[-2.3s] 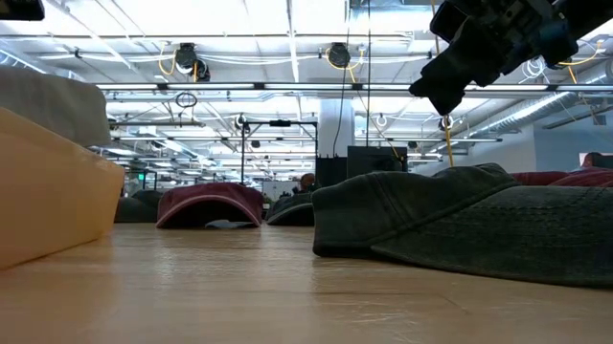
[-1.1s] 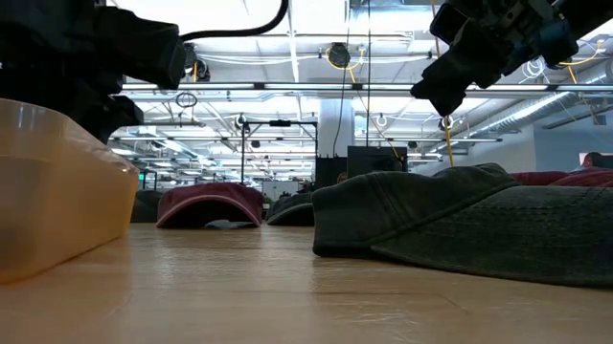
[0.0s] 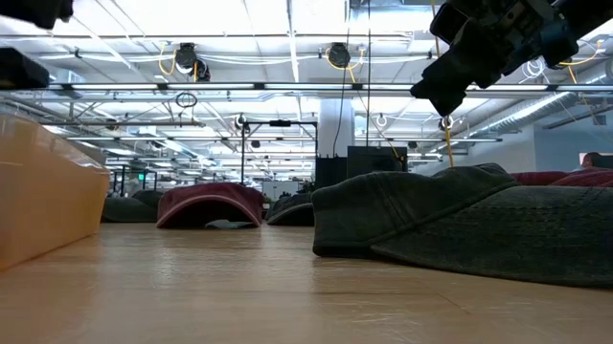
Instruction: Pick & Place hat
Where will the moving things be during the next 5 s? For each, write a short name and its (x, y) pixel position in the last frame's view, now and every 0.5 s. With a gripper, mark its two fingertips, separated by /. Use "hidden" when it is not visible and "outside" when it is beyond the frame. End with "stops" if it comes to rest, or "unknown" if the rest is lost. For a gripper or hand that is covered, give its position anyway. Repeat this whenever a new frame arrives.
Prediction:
dark gray baseball cap: (469, 226) (469, 226) (469, 226) (469, 226) (469, 226) (433, 211) (360, 190) (312, 198) (301, 214) (297, 214) (297, 164)
robot's left gripper: outside outside (70, 71)/(44, 60) outside outside (232, 7)/outside outside (265, 67)/(263, 40) (292, 130)/(297, 110) (308, 193)/(316, 187) (314, 159)/(315, 158)
robot's right gripper: (421, 75)/(413, 89) (421, 75)/(412, 88) (433, 55)/(419, 67) (480, 45)/(453, 58) (496, 146)/(465, 152) (470, 170)/(465, 171) (365, 117)/(365, 117) (323, 157)/(322, 157) (383, 73)/(363, 83) (435, 67)/(420, 77) (445, 60)/(433, 68)

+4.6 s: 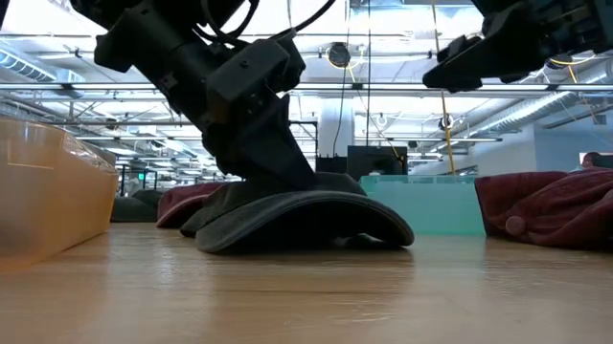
dark gray baseball cap: (296, 214) (297, 152) (134, 38) (107, 75) (80, 111) (53, 148) stops
robot's left gripper: (308, 193)/(316, 188) (310, 122)/(311, 120) outside outside outside outside outside outside outside outside outside
robot's right gripper: (438, 71)/(424, 80) (447, 60)/(435, 68) (451, 63)/(438, 71) (450, 63)/(438, 72) (451, 64)/(439, 74) (451, 64)/(439, 73) (451, 63)/(439, 72) (440, 39)/(427, 50) (407, 18)/(395, 31) (331, 37)/(323, 47) (343, 24)/(335, 35)

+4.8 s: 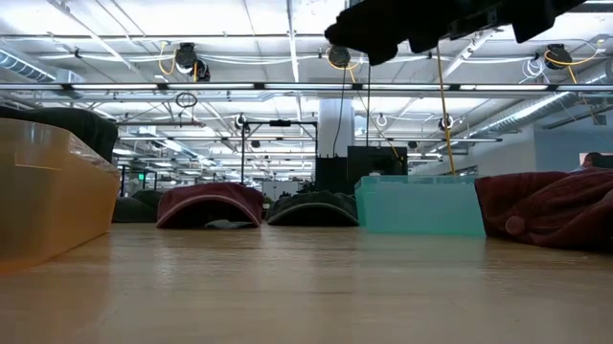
translucent orange plastic bin: (51, 191) (45, 191) (38, 191) (33, 191) (29, 191) stops
dark gray baseball cap: (53, 146) (46, 143) (40, 139) (34, 136) (28, 135) (23, 134) (18, 139) (16, 150) (14, 162) (15, 163) (18, 157)
robot's left gripper: outside outside outside outside outside outside (28, 86)/(23, 75) (23, 175)/(18, 175) (43, 153)/(37, 150) outside outside
robot's right gripper: (339, 22)/(331, 34) (345, 30)/(337, 40) (348, 38)/(339, 48) (352, 46)/(342, 56) (355, 54)/(345, 63) (356, 56)/(346, 64) (356, 57)/(346, 65) (357, 58)/(346, 67) (358, 60)/(347, 68) (365, 75)/(354, 83) (363, 71)/(352, 78)

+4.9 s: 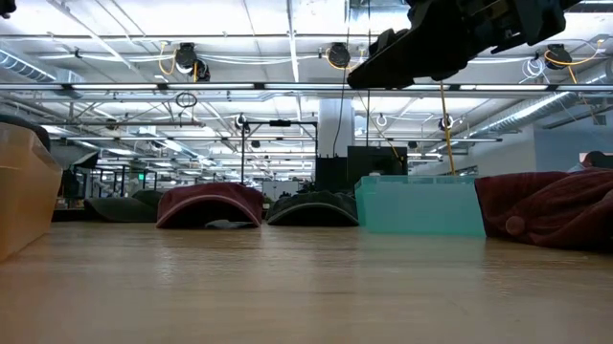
translucent orange plastic bin: (23, 189) (33, 192) (42, 194) stops
dark gray baseball cap: (16, 157) (26, 160) (36, 163) stops
robot's left gripper: outside outside outside (190, 48)/(189, 41) (277, 99)/(281, 93) (304, 146)/(309, 143) (312, 149)/(315, 147) (303, 176)/(305, 173) (304, 196)/(308, 193) (308, 198)/(309, 197) (301, 200)/(301, 200)
robot's right gripper: (363, 72)/(352, 79) (363, 72)/(352, 79) (359, 76)/(350, 83) (389, 53)/(383, 59) (428, 55)/(423, 61) (411, 84)/(412, 88) (401, 104)/(405, 105) (403, 95)/(409, 96) (400, 94)/(406, 97) (400, 104)/(404, 107) (402, 99)/(405, 102)

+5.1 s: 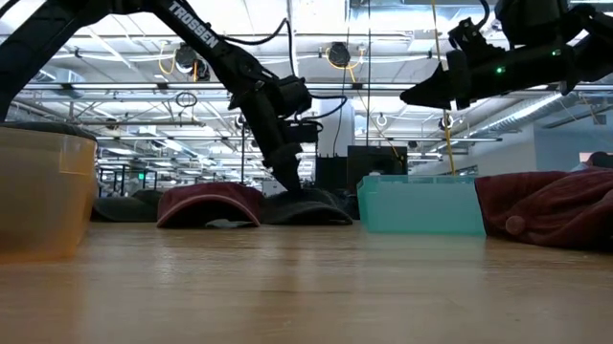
dark gray baseball cap: (303, 208) (253, 156) (204, 104) (149, 84) (92, 86) (46, 91) (49, 108) (52, 124) (57, 130) stops
robot's left gripper: (300, 197)/(300, 197) (292, 125)/(292, 125) (217, 73)/(217, 73) (140, 45)/(140, 44) outside outside outside outside outside outside outside
robot's right gripper: (403, 97)/(406, 100) (405, 95)/(408, 97) (405, 95)/(408, 97) (406, 100)/(409, 102) (407, 104)/(409, 108) (409, 75)/(407, 84) (408, 80)/(407, 87) (407, 75)/(406, 81) (406, 70)/(406, 76) stops

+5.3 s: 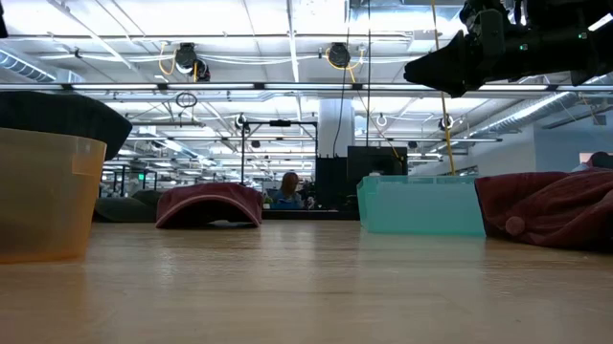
dark gray baseball cap: (57, 127) (50, 133) (44, 140) (49, 131) (53, 123) (56, 131) (63, 141) stops
robot's left gripper: outside outside outside (6, 109)/(4, 108) outside outside outside (13, 140)/outside (163, 38)/(153, 38) (243, 77)/(245, 75) (208, 158)/(211, 158)

